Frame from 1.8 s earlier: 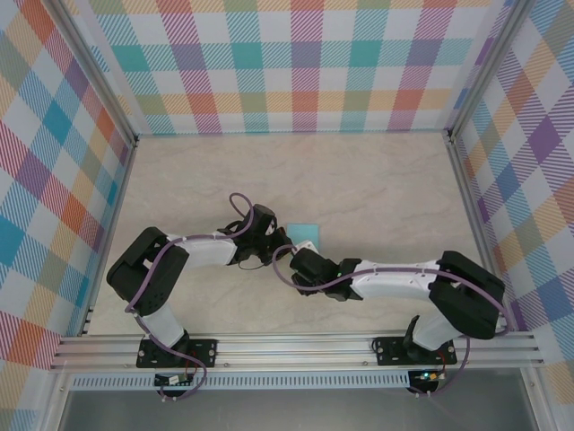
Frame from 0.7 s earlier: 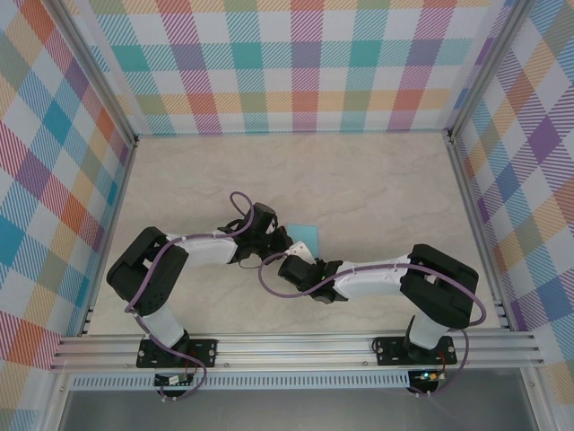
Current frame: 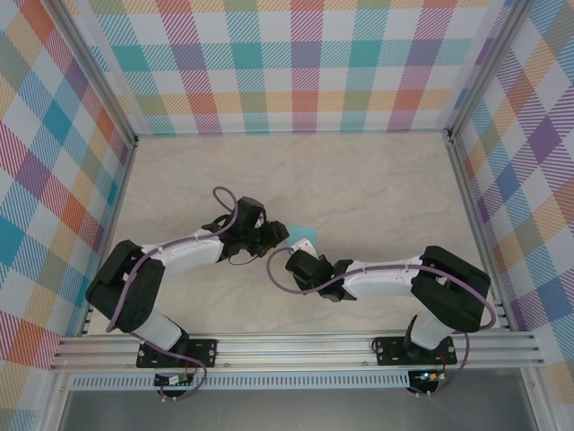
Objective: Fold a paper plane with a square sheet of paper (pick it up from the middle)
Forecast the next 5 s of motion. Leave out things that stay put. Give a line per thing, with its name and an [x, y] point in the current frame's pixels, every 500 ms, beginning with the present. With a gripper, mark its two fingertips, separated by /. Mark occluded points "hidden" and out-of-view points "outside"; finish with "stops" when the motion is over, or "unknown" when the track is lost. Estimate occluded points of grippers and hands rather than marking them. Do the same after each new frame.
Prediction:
robot's left gripper: [276, 244]/[286, 236] [266, 242]/[277, 233] [272, 245]/[283, 236] [292, 249]/[299, 244] [304, 246]/[311, 241] [309, 248]/[316, 242] [312, 247]/[319, 241] [312, 249]/[320, 243] [315, 246]/[322, 240] [314, 244]/[323, 238] [312, 235]/[320, 229]
robot's right gripper: [306, 269]/[306, 269] [306, 271]/[307, 270] [311, 270]/[311, 270] [312, 266]/[313, 266] [312, 266]/[313, 266] [314, 264]/[314, 265] stops

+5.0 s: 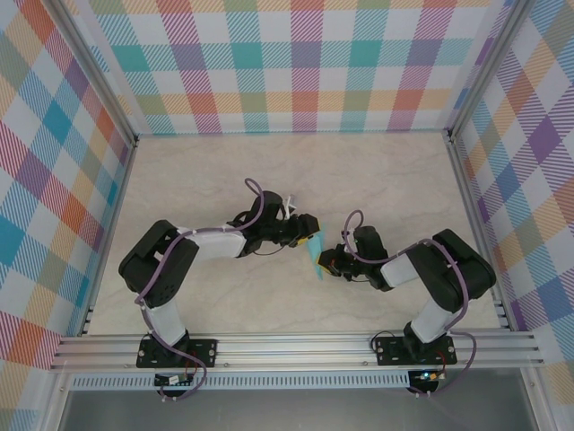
robot's right gripper: [316, 261]/[316, 261] [316, 259]/[316, 260] [316, 259]/[316, 261] [316, 264]/[319, 266] [314, 268]/[315, 269] [313, 269]/[314, 270] [313, 273]/[313, 273] [312, 275]/[314, 277] [313, 277]/[313, 277] [313, 267]/[317, 269] [309, 268]/[311, 269]

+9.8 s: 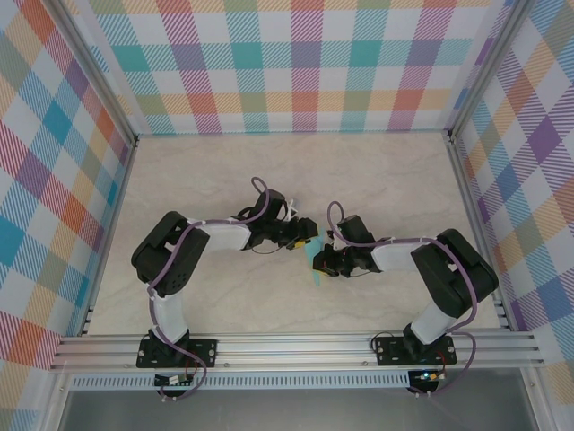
robot's left gripper: [309, 240]/[319, 234] [309, 246]/[318, 240] [309, 244]/[318, 239] [308, 238]/[317, 233] [301, 226]/[311, 220] [296, 219]/[305, 213] [304, 230]/[310, 227] [306, 242]/[312, 240] stops
robot's right gripper: [312, 269]/[313, 270] [312, 269]/[314, 270] [312, 270]/[313, 270] [313, 270]/[314, 271] [313, 270]/[314, 271] [312, 271]/[313, 271] [312, 272]/[313, 272] [312, 272]/[313, 273] [311, 267]/[313, 269] [308, 277]/[310, 279] [314, 288]/[317, 290]

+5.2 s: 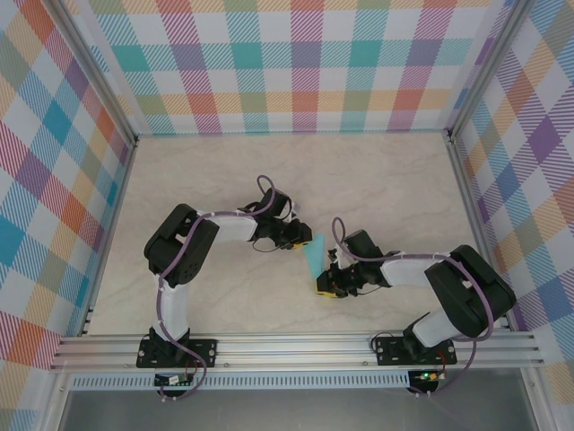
robot's left gripper: [306, 242]/[311, 240] [306, 243]/[311, 240] [306, 242]/[312, 240] [306, 242]/[312, 240] [306, 240]/[314, 237] [309, 239]/[316, 236] [308, 244]/[313, 242] [303, 234]/[309, 231] [294, 225]/[301, 223] [290, 233]/[299, 231] [291, 238]/[302, 235]
robot's right gripper: [315, 292]/[318, 293] [321, 285]/[321, 285] [315, 268]/[315, 268] [309, 271]/[309, 271] [310, 275]/[310, 275] [310, 275]/[310, 275] [310, 275]/[310, 275] [310, 275]/[310, 275] [309, 275]/[309, 275] [308, 273]/[308, 273] [319, 263]/[320, 264]

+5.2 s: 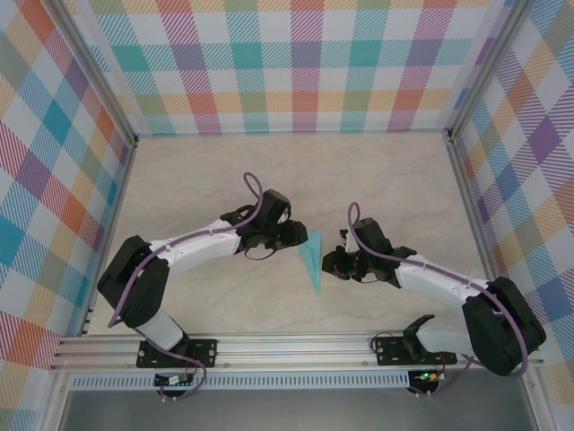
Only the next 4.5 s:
light blue folded paper: [311, 254] [311, 254] [311, 254] [310, 255] [308, 256] [307, 257] [307, 257] [307, 257] [307, 255] [311, 236]
robot's left gripper: [294, 241]/[305, 238] [293, 241]/[303, 238] [286, 246]/[299, 241] [296, 247]/[312, 243] [293, 254]/[299, 252] [293, 254]/[295, 253] [293, 254]/[295, 254] [294, 254]/[295, 253] [293, 254]/[296, 253] [269, 242]/[279, 239]
robot's right gripper: [320, 268]/[322, 269] [311, 268]/[312, 269] [314, 262]/[315, 263] [328, 251]/[333, 254] [322, 257]/[329, 261] [310, 258]/[321, 264] [305, 261]/[315, 266] [305, 265]/[312, 268] [308, 269]/[309, 269] [314, 245]/[315, 245]

